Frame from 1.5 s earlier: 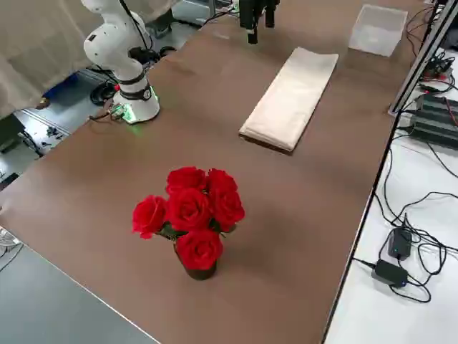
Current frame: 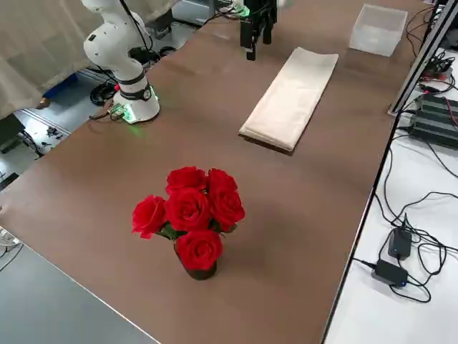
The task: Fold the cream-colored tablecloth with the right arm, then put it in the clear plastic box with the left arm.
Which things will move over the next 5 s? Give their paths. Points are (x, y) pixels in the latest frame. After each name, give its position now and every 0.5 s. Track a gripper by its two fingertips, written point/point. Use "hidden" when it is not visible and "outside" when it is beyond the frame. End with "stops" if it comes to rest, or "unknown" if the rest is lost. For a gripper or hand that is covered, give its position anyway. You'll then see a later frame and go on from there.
robot's right gripper: (252, 59)/(266, 44) (259, 80)/(273, 63) (265, 104)/(277, 86) (264, 124)/(275, 105) (265, 132)/(277, 113) (266, 139)/(278, 121) (266, 146)/(277, 129) (262, 146)/(273, 129) stops

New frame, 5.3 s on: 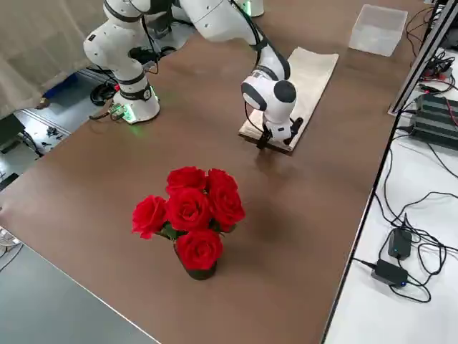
robot's right gripper: (262, 145)/(272, 129) (262, 144)/(272, 128) (262, 144)/(271, 129) (262, 144)/(271, 129) (262, 143)/(270, 129) (262, 143)/(270, 129) (264, 139)/(269, 131) (266, 135)/(268, 132) (267, 134)/(268, 132) (268, 133)/(269, 131) (271, 126)/(271, 125)

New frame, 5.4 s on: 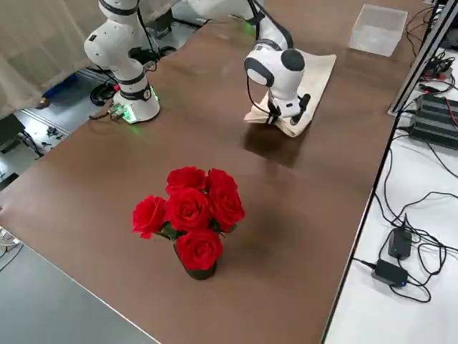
cream-colored tablecloth: (291, 93) (290, 91) (289, 88) (289, 85) (288, 80) (287, 76) (288, 71) (289, 66) (290, 67) (291, 73) (292, 76)
robot's right gripper: (271, 123)/(271, 121) (269, 113)/(270, 111) (267, 104)/(268, 103) (267, 81)/(268, 80) (272, 61)/(273, 60) (273, 54)/(274, 53) (275, 48)/(277, 47) (281, 33)/(283, 33) (281, 29)/(282, 28) (285, 43)/(286, 43) (285, 45)/(286, 45)

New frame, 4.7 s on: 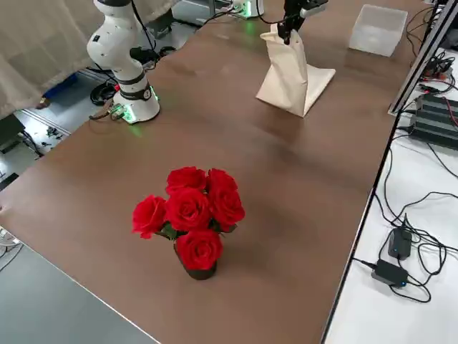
robot's right gripper: (285, 45)/(287, 44) (284, 45)/(285, 45) (283, 46)/(285, 46) (284, 49)/(286, 49) (285, 52)/(286, 51) (293, 49)/(294, 49) (296, 51)/(297, 50) (295, 53)/(296, 53) (293, 54)/(295, 53) (292, 54)/(296, 53) (289, 54)/(299, 50)

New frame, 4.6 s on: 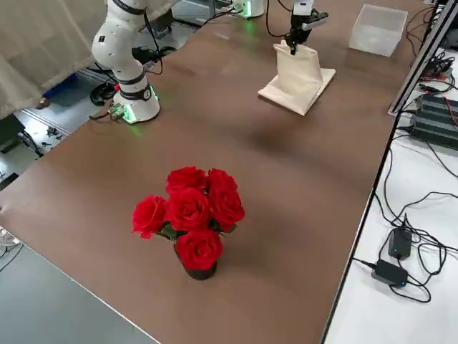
robot's left gripper: outside outside outside outside outside outside outside (339, 18)/(344, 17) (333, 37)/(337, 36) (332, 49)/(335, 47) (321, 61)/(324, 58)
robot's right gripper: (292, 54)/(296, 52) (288, 54)/(301, 49) (286, 53)/(301, 47) (287, 54)/(302, 50) (295, 57)/(311, 50) (298, 69)/(312, 59) (296, 76)/(308, 64) (288, 69)/(302, 56) (277, 69)/(293, 55) (274, 74)/(291, 59) (275, 73)/(291, 58)

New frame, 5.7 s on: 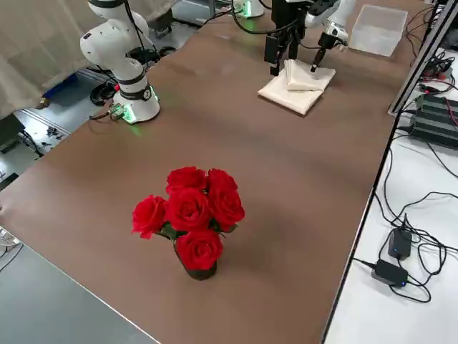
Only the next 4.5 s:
cream-colored tablecloth: (298, 86) (298, 86) (303, 74) (309, 62) (311, 58) (311, 57) (311, 57) (309, 59) (307, 61) (304, 66)
robot's left gripper: (312, 69)/(314, 67) (313, 69)/(314, 69) (317, 56)/(317, 56) (323, 39)/(323, 39) (327, 29)/(327, 29) (323, 31)/(323, 31) (317, 31)/(317, 30) (309, 37)/(309, 37) (312, 41)/(313, 41) (306, 53)/(306, 53)

